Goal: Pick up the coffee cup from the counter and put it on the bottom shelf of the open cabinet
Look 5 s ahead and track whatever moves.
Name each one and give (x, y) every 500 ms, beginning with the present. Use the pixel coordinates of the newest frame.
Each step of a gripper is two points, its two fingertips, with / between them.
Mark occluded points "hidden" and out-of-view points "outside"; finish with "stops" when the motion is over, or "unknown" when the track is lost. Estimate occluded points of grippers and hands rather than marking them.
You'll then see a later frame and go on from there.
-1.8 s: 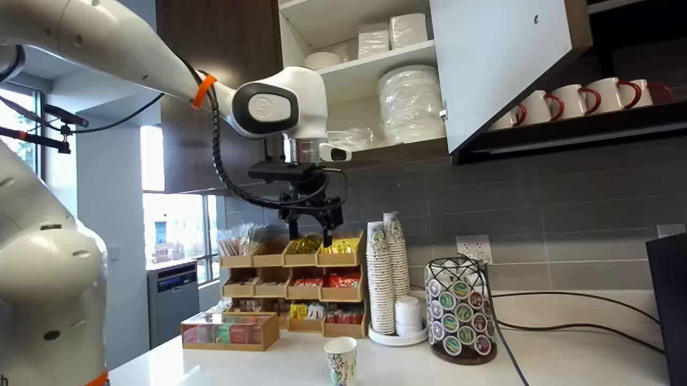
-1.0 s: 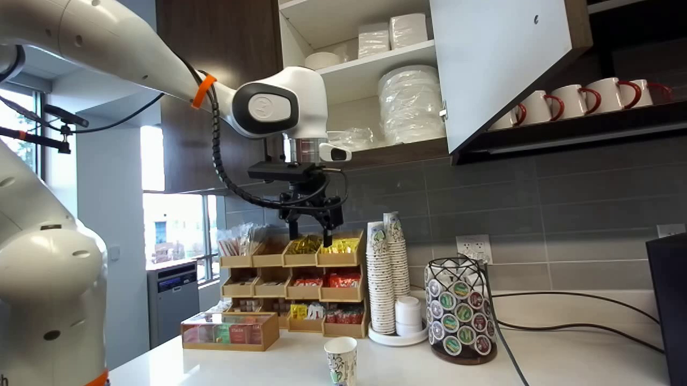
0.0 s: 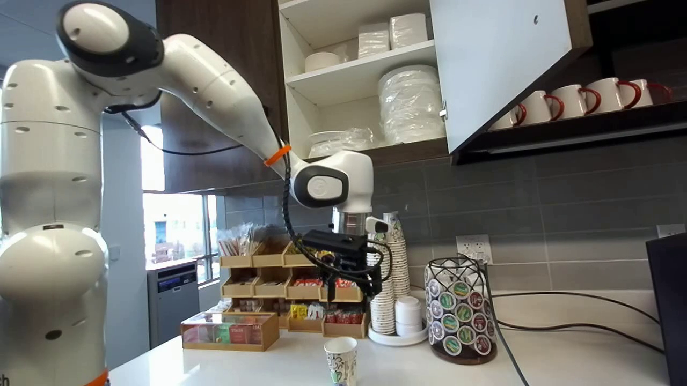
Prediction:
white patterned paper coffee cup: (341, 362) (341, 362) (341, 362) (341, 362) (341, 362) (341, 362) (341, 362) (341, 362) (350, 365) (362, 367) (367, 373)
gripper: (365, 311)/(332, 301) (377, 319)/(344, 311) (390, 301)/(359, 300) (396, 296)/(366, 300) (405, 314)/(374, 313) (397, 334)/(368, 326) (383, 343)/(354, 331) (374, 358)/(346, 342) (384, 369)/(355, 352) (402, 381)/(372, 364) (407, 381)/(379, 364)

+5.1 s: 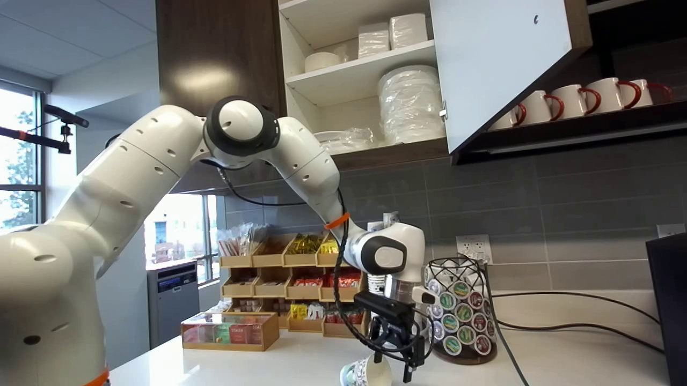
gripper: (407, 381)/(379, 364) (409, 378)/(385, 359) (417, 373)/(398, 352) (413, 354)/(387, 340) (390, 342)/(360, 332) (387, 344)/(356, 334) (382, 347)/(349, 340) (370, 348)/(338, 348) (371, 348)/(342, 350) (366, 363)/(339, 367) (368, 360)/(344, 366)

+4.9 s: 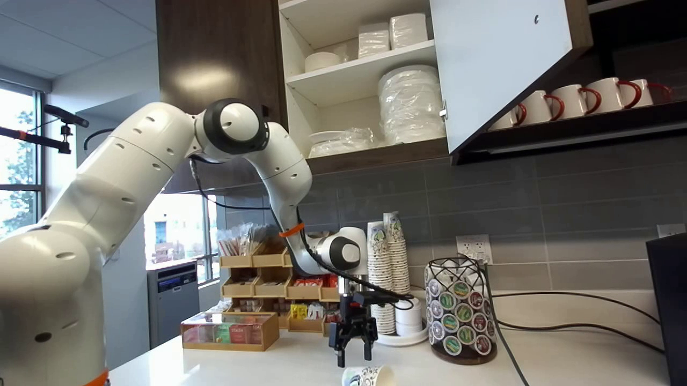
white patterned paper coffee cup: (369, 381) (370, 381) (370, 381) (373, 381) (381, 356) (376, 321) (378, 310) (377, 273) (376, 232) (375, 192) (369, 161)
gripper: (368, 360)/(343, 366) (368, 366)/(344, 374) (370, 370)/(346, 380) (369, 378)/(351, 385) (378, 350)/(360, 357) (378, 309)/(358, 315) (377, 303)/(358, 309) (379, 239)/(363, 249) (373, 194)/(358, 206) (375, 180)/(362, 193) (362, 123)/(352, 138)

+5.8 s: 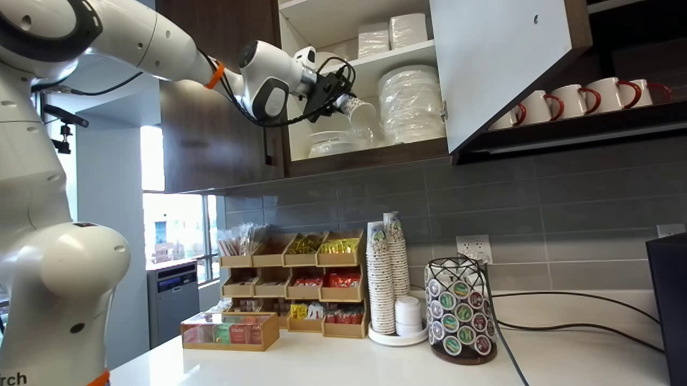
white patterned paper coffee cup: (359, 112) (362, 114) (365, 116) (367, 119) (370, 123) (373, 128) (375, 131) stops
gripper: (354, 97)/(344, 111) (353, 94)/(343, 107) (362, 98)/(350, 110) (370, 102)/(357, 110) (375, 105)/(362, 112) (380, 116)/(367, 121) (383, 119)/(370, 124) (387, 124)/(371, 129) (387, 116)/(367, 124) (382, 115)/(362, 128) (377, 107)/(359, 123)

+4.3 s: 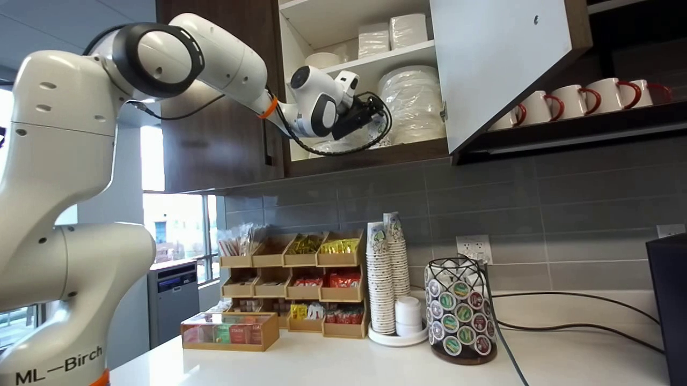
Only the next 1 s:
gripper: (383, 116)/(363, 127) (378, 111)/(359, 127) (377, 92)/(359, 111)

